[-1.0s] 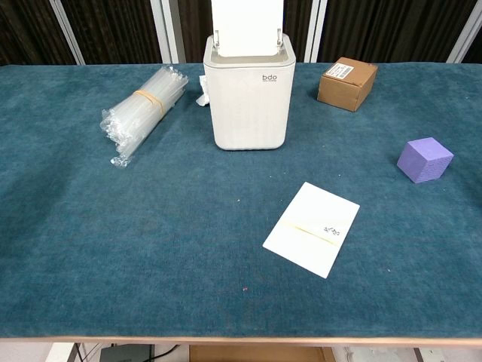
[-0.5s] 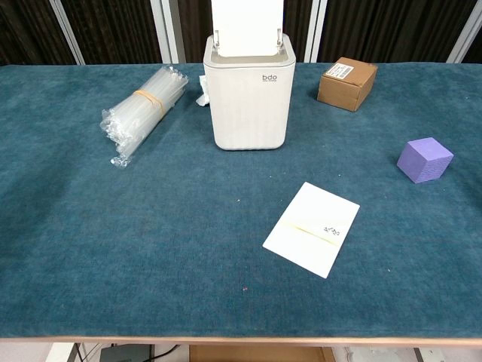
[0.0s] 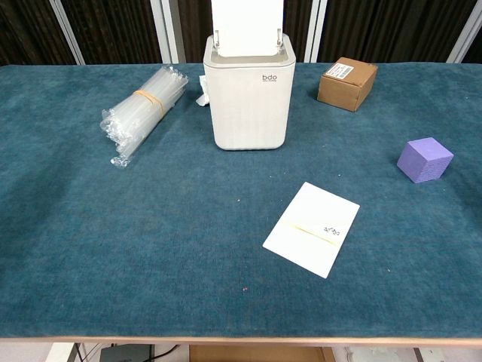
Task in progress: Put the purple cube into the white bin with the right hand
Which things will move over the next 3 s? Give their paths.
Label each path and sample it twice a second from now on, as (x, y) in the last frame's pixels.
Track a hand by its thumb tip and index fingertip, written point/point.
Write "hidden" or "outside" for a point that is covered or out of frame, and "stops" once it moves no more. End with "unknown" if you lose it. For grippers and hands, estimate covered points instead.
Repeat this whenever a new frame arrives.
purple cube: (425, 160) (425, 160) (423, 160) (427, 116) (378, 21) (284, 10) hidden
right hand: outside (480, 151)/(439, 111) (432, 166)/(407, 145) (423, 126)/(406, 105) (374, 23)/(354, 19) (277, 10)/(261, 0) (274, 48)/(239, 0)

